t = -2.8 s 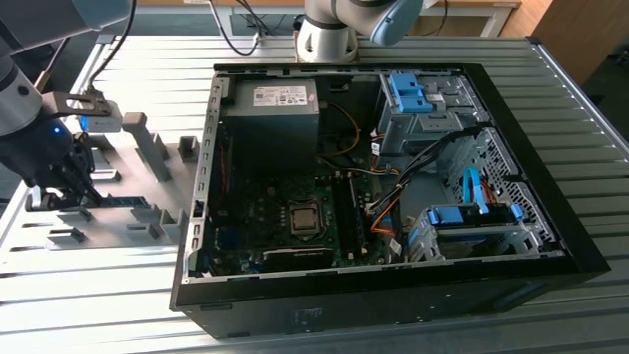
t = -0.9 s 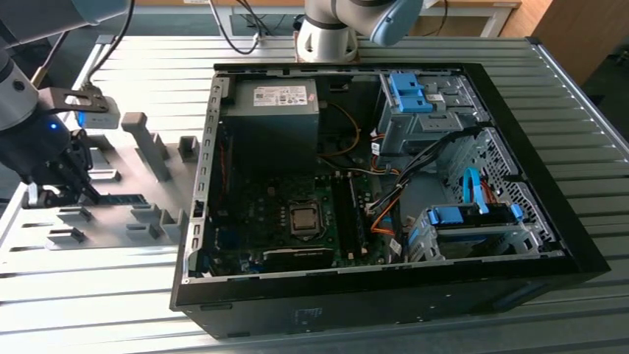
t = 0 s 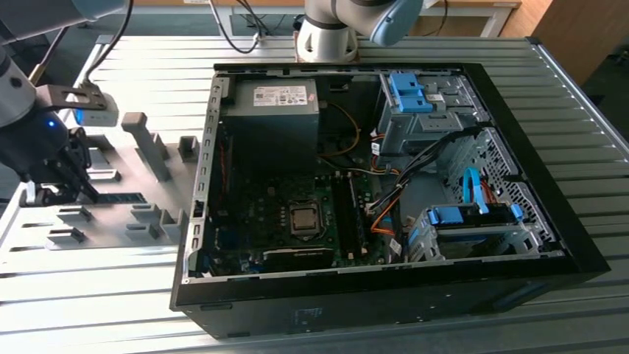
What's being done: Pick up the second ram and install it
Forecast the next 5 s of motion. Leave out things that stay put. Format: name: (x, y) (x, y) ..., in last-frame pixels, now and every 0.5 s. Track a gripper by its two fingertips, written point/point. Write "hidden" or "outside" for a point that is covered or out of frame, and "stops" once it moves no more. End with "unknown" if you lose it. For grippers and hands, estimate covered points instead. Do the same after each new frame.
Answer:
green RAM stick: (99, 199) (98, 198) (98, 197) (97, 196) (96, 195) (95, 194) (94, 193) (92, 191) (91, 189) stops
gripper: (90, 198)/(89, 200) (89, 197)/(88, 199) (88, 196)/(87, 198) (87, 195)/(86, 197) (86, 194)/(85, 196) (85, 193)/(84, 195) (84, 192)/(83, 194) (83, 190)/(82, 192) (80, 188)/(79, 190) stops

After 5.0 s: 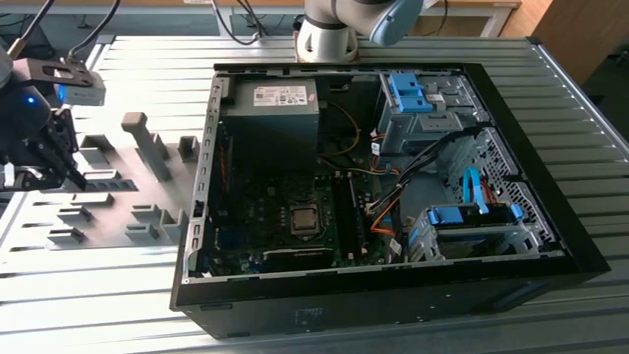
green RAM stick: (88, 186) (87, 184) (86, 183) (85, 182) (83, 180) (81, 179) (79, 177) (77, 175) (75, 173) stops
gripper: (78, 185)/(77, 188) (77, 184)/(76, 187) (75, 183)/(74, 185) (74, 181)/(73, 183) (72, 179)/(71, 182) (70, 178)/(69, 180) (69, 176)/(68, 178) (67, 174)/(66, 177) (66, 173)/(65, 175) (64, 171)/(63, 173) (62, 169)/(61, 171)

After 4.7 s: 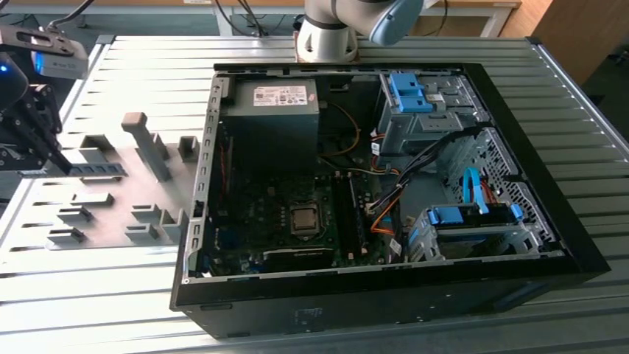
green RAM stick: (73, 171) (71, 169) (69, 168) (68, 166) (66, 164) (64, 162) (61, 160) (59, 158) (57, 156) (54, 153) (51, 150)
gripper: (63, 170)/(62, 172) (62, 168)/(60, 170) (60, 166)/(59, 169) (59, 165)/(58, 168) (58, 164)/(57, 166) (56, 162)/(55, 165) (54, 160)/(53, 163) (52, 158)/(50, 160) (49, 155)/(48, 158) (47, 152)/(45, 155) (44, 150)/(42, 152)

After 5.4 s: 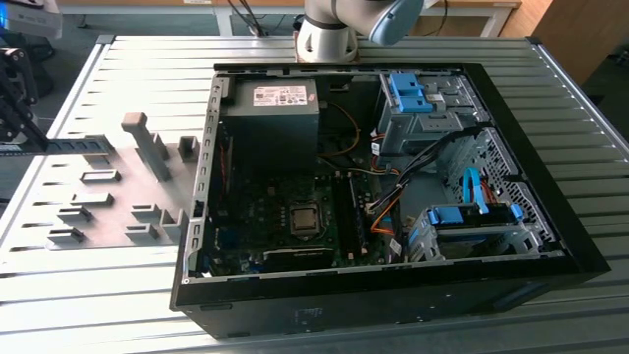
green RAM stick: (48, 148) (45, 145) (42, 142) (39, 139) (36, 135) (33, 132) (29, 129) (26, 126) (21, 121) (17, 117) (14, 113)
gripper: (42, 147)/(40, 150) (39, 144)/(37, 147) (36, 141)/(34, 144) (33, 138)/(32, 141) (30, 135)/(29, 138) (27, 132)/(26, 135) (24, 129)/(23, 132) (21, 126)/(20, 129) (17, 121)/(15, 124) (12, 116)/(10, 119) (10, 114)/(8, 117)

